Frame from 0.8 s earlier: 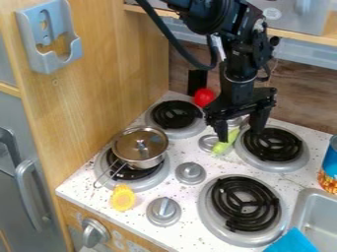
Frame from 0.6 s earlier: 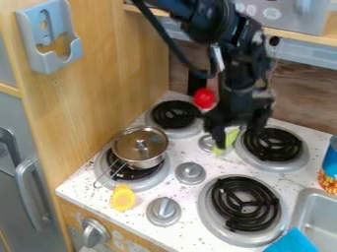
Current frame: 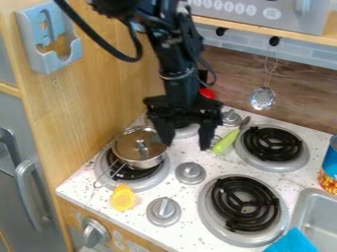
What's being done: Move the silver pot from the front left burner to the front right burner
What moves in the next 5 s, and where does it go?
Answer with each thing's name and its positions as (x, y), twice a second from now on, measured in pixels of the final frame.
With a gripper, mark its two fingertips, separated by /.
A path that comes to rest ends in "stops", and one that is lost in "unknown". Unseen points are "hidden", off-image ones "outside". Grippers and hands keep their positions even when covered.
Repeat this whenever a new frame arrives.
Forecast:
silver pot with wire handle: (138, 149) (138, 149) (138, 149) (138, 149) (138, 149) (138, 149) (138, 148) (138, 146) (133, 140) (131, 141) (134, 140)
yellow toy corn piece: (123, 198) (123, 198) (123, 198) (123, 198) (123, 198) (123, 198) (123, 198) (123, 198) (123, 198) (126, 195) (128, 193)
black robot gripper: (167, 145)/(204, 149) (128, 144)/(164, 152) (114, 153)/(148, 161) (101, 163)/(132, 171) (93, 173)/(123, 178) (92, 175)/(121, 180) (94, 175)/(121, 181) (100, 171)/(122, 177) (107, 174)/(122, 178) (111, 177)/(124, 180) (113, 176)/(127, 178)

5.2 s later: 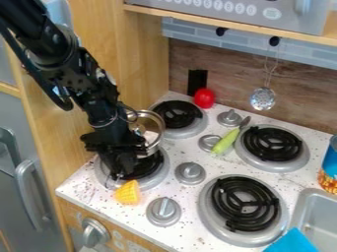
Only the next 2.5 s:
silver pot with wire handle: (136, 136) (160, 146) (185, 156) (205, 167) (222, 180) (238, 193)
black robot gripper: (115, 173)/(128, 175) (136, 183)/(151, 185) (157, 193)/(174, 196) (174, 204)/(193, 208) (188, 216)/(209, 222) (202, 228)/(225, 236)

